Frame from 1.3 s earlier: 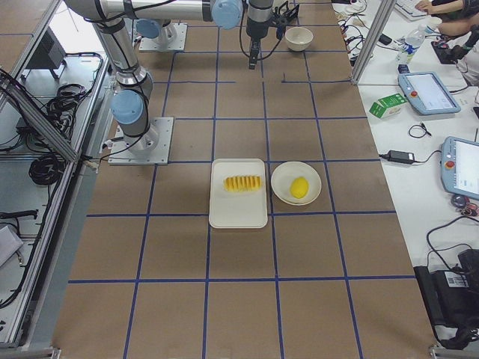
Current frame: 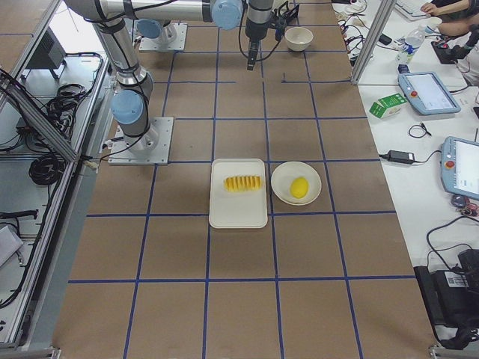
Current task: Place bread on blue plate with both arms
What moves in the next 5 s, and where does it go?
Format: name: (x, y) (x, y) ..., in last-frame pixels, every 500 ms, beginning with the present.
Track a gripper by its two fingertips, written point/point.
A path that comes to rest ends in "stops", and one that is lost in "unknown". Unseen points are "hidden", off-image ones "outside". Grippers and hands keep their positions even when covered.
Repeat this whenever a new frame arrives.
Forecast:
yellow ridged bread: (242, 183) (242, 183) (242, 183) (242, 183) (242, 183) (242, 183) (243, 183) (244, 182) (245, 180) (250, 168) (261, 148)
left gripper: (250, 70)/(251, 65) (249, 101)/(249, 95) (248, 132)/(248, 125) (246, 162)/(247, 154) (244, 182)/(245, 174) (243, 191)/(244, 181) (243, 192)/(244, 182) (244, 189)/(244, 181) (245, 185)/(245, 178) (250, 172)/(250, 166) (261, 150)/(261, 144)

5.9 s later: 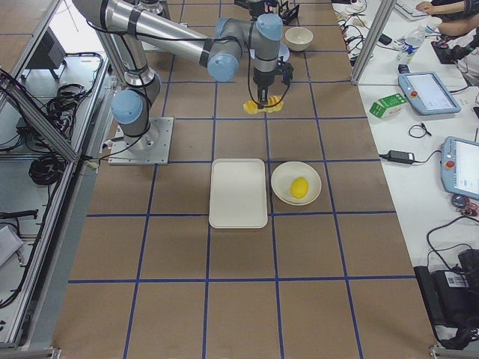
yellow ridged bread: (263, 105) (260, 87) (258, 73) (260, 68) (261, 67) (260, 70) (260, 74) stops
blue plate: (270, 52) (266, 68) (263, 79) stops
left gripper: (262, 108)/(262, 102) (258, 90)/(258, 85) (256, 75)/(257, 71) (258, 70)/(259, 65) (260, 68)/(260, 64) (260, 72)/(260, 67) (259, 75)/(259, 70) (259, 76)/(259, 72) (259, 73)/(259, 68) (259, 70)/(259, 65) (249, 67)/(250, 62)
right gripper: (266, 41)/(266, 44) (264, 56)/(264, 59) (262, 66)/(262, 69) (262, 66)/(262, 69) (262, 66)/(262, 69) (262, 66)/(262, 69) (262, 65)/(262, 68) (262, 65)/(262, 68) outside outside outside

